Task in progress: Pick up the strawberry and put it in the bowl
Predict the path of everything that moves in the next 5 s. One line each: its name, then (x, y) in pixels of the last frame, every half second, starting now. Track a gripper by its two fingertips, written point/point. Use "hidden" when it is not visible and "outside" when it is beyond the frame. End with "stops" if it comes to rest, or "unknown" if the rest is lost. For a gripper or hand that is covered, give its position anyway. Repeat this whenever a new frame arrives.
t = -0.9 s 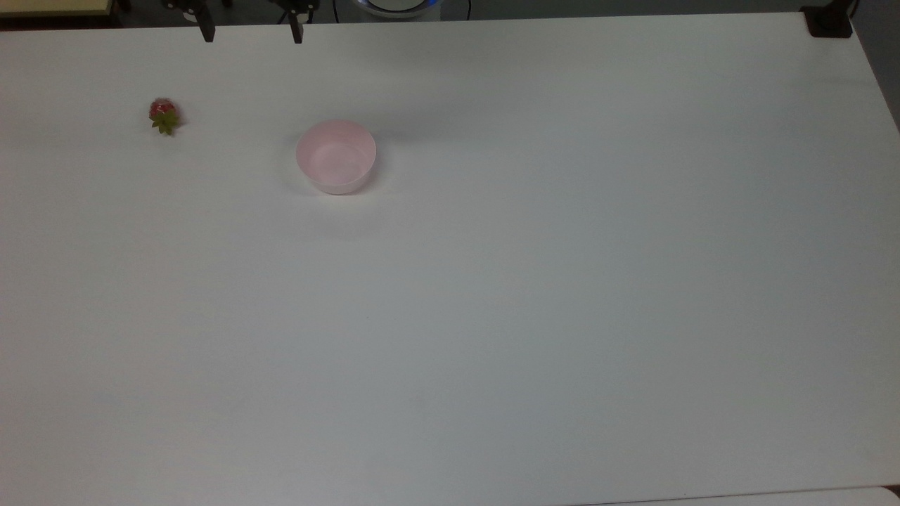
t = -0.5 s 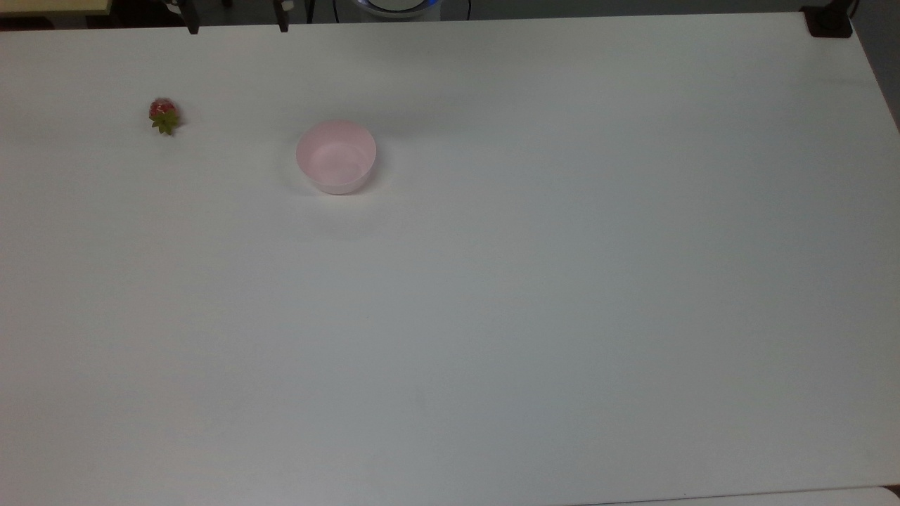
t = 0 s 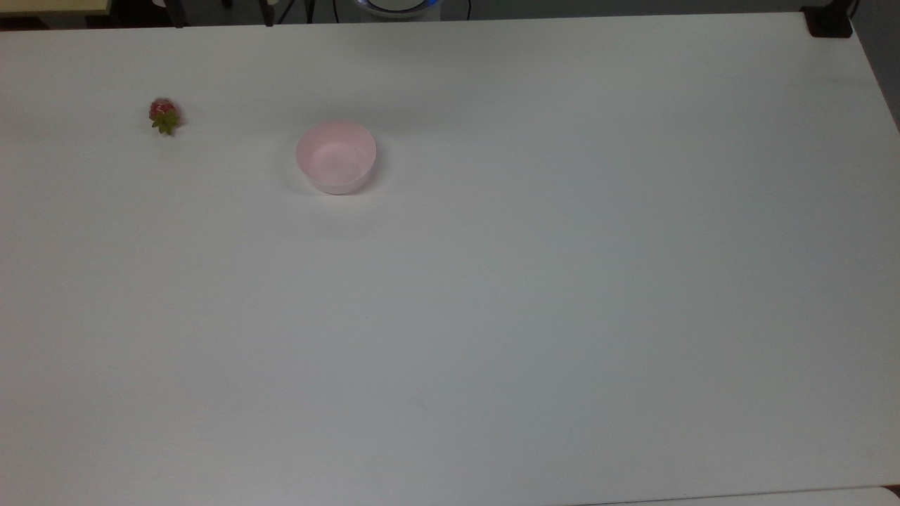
red strawberry: (165, 115) (165, 115) (165, 115) (165, 115) (165, 115) (165, 117) (152, 109) (223, 130) (296, 148) (348, 160) (349, 160)
gripper: (179, 20)/(263, 19) (101, 53)/(178, 51) (82, 71)/(149, 66) (124, 120)/(183, 113) (148, 128)/(190, 122) (156, 127)/(181, 123) (144, 120)/(170, 115) (207, 138)/(236, 132) (319, 163)/(345, 155) (312, 162)/(365, 149) (248, 65)/(329, 63)

